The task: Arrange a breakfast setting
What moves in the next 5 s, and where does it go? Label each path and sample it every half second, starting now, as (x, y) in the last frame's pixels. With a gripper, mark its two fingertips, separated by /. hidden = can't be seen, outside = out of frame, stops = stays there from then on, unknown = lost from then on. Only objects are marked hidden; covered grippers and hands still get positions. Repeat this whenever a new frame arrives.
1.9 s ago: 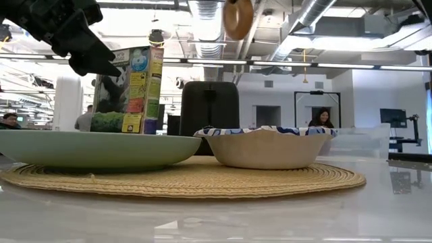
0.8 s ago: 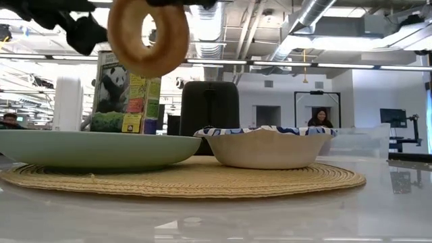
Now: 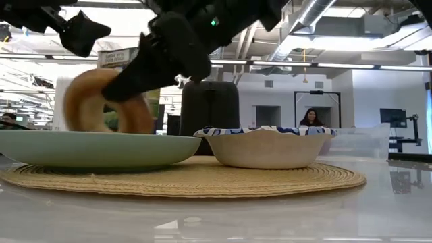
bagel: (109, 113) (106, 138) (108, 143) stops
robot's left gripper: (109, 31)/(79, 4) (109, 32)/(80, 6) (109, 34)/(79, 7) (109, 34)/(80, 8) (113, 37)/(88, 12) (124, 52)/(108, 34) (126, 57)/(111, 41) stops
robot's right gripper: (110, 88)/(111, 87) (112, 91)/(116, 90) (145, 9)/(149, 26) (236, 9)/(232, 28) (291, 53)/(292, 61) (313, 84)/(324, 85) (319, 112)/(332, 108) (311, 128)/(323, 125) (312, 135)/(324, 131) (309, 120)/(321, 118) (305, 125)/(320, 123)

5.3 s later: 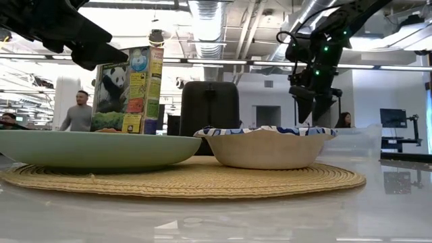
red apple: hidden hidden hidden (273, 77) (229, 76) (201, 96) (199, 136) stops
robot's left gripper: (126, 57)/(111, 42) (126, 57)/(111, 42) (126, 57)/(111, 42) (126, 58)/(111, 42) (126, 58)/(111, 42) (125, 57)/(109, 40) (125, 57)/(109, 40) (125, 57)/(109, 40) (125, 57)/(109, 40) (124, 54)/(106, 34) (119, 42)/(102, 18)
robot's right gripper: (300, 123)/(314, 121) (305, 140)/(319, 136) (309, 122)/(319, 120) (270, 68)/(277, 73) (222, 49)/(225, 56) (202, 98)/(207, 97) (203, 139)/(208, 135) (201, 129)/(207, 125) (212, 59)/(215, 68) (258, 60)/(253, 69) (286, 84)/(281, 86)

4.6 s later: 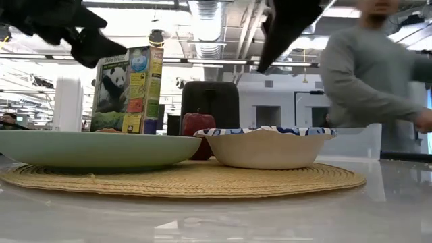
robot's left gripper: (125, 51)/(107, 30) (113, 35)/(94, 8) (30, 33)/outside outside outside outside outside outside outside outside outside
robot's right gripper: (264, 63)/(259, 70) (291, 88)/(285, 88) (303, 88)/(296, 87) (299, 87)/(294, 86) (293, 84)/(290, 84) (292, 84)/(290, 84) (292, 84)/(290, 84) (293, 84)/(290, 84) (296, 74)/(291, 75) (303, 61)/(295, 63) (310, 34)/(308, 57)

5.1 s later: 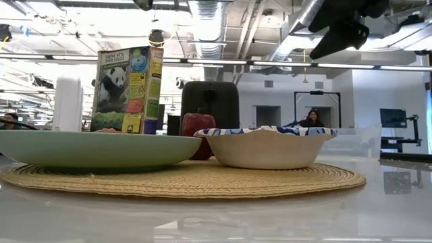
spoon with lavender handle: hidden hidden hidden hidden hidden hidden (319, 70) (342, 98) (358, 129) (375, 161) (376, 162)
robot's left gripper: outside outside outside outside outside outside (95, 5)/(88, 17) (88, 68)/(77, 68) (98, 60)/(87, 58) (105, 59)/(95, 57) (106, 58)/(95, 56)
robot's right gripper: (309, 31)/(310, 56) outside/(248, 25) outside outside outside outside (284, 63)/(285, 64) (306, 87)/(308, 89) (327, 124)/(329, 125) (331, 151)/(333, 152) (331, 160)/(339, 163)

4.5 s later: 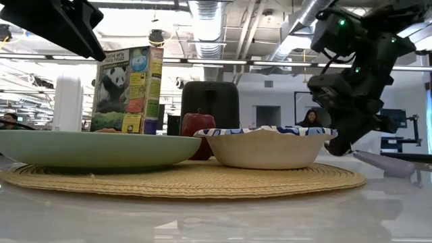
robot's left gripper: (105, 59)/(95, 57) (106, 58)/(95, 56) (107, 57)/(96, 55) (144, 58)/(143, 58) (143, 42)/(143, 42) (114, 42)/(114, 41) (108, 56)/(108, 56) stops
robot's right gripper: (331, 151)/(333, 152) (331, 160)/(339, 163) (332, 137)/(344, 145) (300, 54)/(300, 59) (316, 31)/(316, 31) (336, 30)/(336, 30) (342, 52)/(342, 52) (333, 71)/(332, 73) stops

